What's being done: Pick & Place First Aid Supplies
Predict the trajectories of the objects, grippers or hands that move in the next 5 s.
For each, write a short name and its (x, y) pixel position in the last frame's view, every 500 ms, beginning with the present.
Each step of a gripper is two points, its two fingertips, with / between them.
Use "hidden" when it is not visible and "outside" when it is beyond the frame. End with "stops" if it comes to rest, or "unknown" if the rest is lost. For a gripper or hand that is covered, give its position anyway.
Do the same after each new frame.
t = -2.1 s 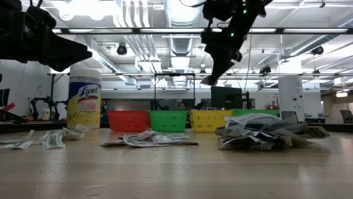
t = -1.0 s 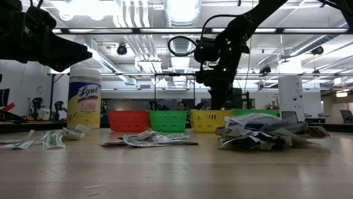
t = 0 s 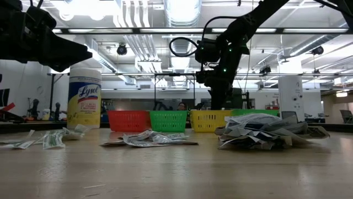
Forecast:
white first aid packet: (313, 132) (313, 132) (313, 132) (313, 132) (313, 132) (313, 132) (313, 132) (313, 132) (314, 132) (315, 133) (326, 135)
robot's right gripper: (211, 115)/(211, 115) (205, 106)/(206, 107) (218, 70)/(217, 75) (246, 62)/(242, 68) (267, 79)/(262, 84) (309, 107)/(303, 112) (302, 126)/(295, 129) (292, 130)/(287, 131) (297, 133)/(291, 134) (305, 143)/(300, 143) (326, 140)/(320, 139)

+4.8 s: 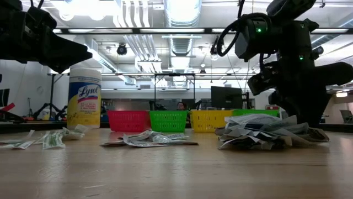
white first aid packet: (316, 134) (336, 137) (336, 138) (337, 138) (337, 138) (339, 138) (340, 124) (319, 72) (290, 23) hidden (205, 48)
robot's right gripper: (312, 142)/(307, 141) (334, 136)/(328, 134) (320, 111)/(314, 113) (336, 118)/(326, 121) (342, 139)/(329, 138) (342, 145)/(337, 144) (348, 138)/(348, 138) (343, 77)/(343, 77) outside outside (202, 46)/(202, 46)

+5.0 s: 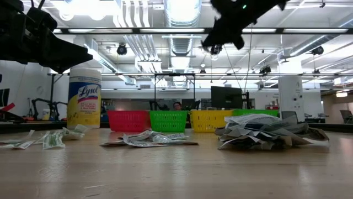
white first aid packet: (205, 48) (207, 86) (206, 103) hidden hidden hidden hidden hidden hidden hidden hidden
robot's right gripper: (202, 46)/(202, 46) (202, 88)/(202, 88) (206, 109)/(206, 109) (207, 116)/(207, 116) (207, 115)/(209, 116) (238, 85)/(239, 88) (264, 70)/(259, 75) (273, 108)/(267, 110) (273, 125)/(267, 126) (274, 137)/(269, 137) (272, 136)/(271, 136)

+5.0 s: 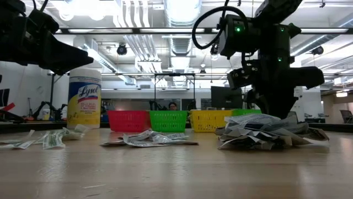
white first aid packet: hidden (269, 101) (244, 49) hidden hidden (199, 73) (203, 88) hidden hidden hidden hidden
robot's right gripper: (272, 136)/(271, 136) (266, 97)/(266, 97) (232, 42)/(232, 42) outside (183, 23)/(183, 23) (198, 66)/(198, 66) (204, 100)/(204, 100) (205, 117)/(205, 117) (204, 117)/(205, 116) (211, 86)/(211, 87) (238, 63)/(236, 66)

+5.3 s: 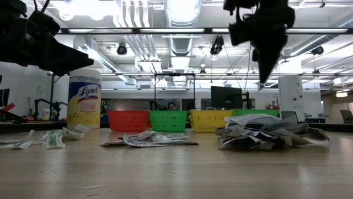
white first aid packet: hidden hidden hidden hidden hidden hidden hidden (259, 42) hidden hidden (215, 71)
robot's right gripper: (263, 78)/(262, 82) (285, 107)/(287, 109) (289, 120)/(291, 121) (291, 127)/(293, 128) (298, 148)/(298, 145) (287, 139)/(287, 139) (287, 123)/(287, 123) (259, 50)/(259, 50) outside outside (221, 79)/(221, 79)

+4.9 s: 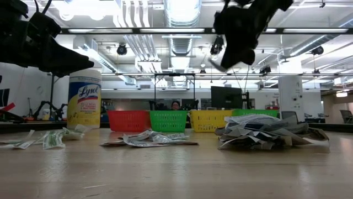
white first aid packet: (218, 66) (203, 90) hidden hidden hidden hidden hidden hidden hidden hidden hidden
robot's right gripper: (220, 71)/(220, 71) (205, 92)/(205, 92) (210, 115)/(210, 115) (210, 116)/(210, 116) (210, 90)/(211, 92) (210, 90)/(211, 92) (222, 105)/(226, 107) (225, 114)/(231, 117) (222, 116)/(228, 119) (226, 127)/(231, 129) (232, 137)/(236, 139)

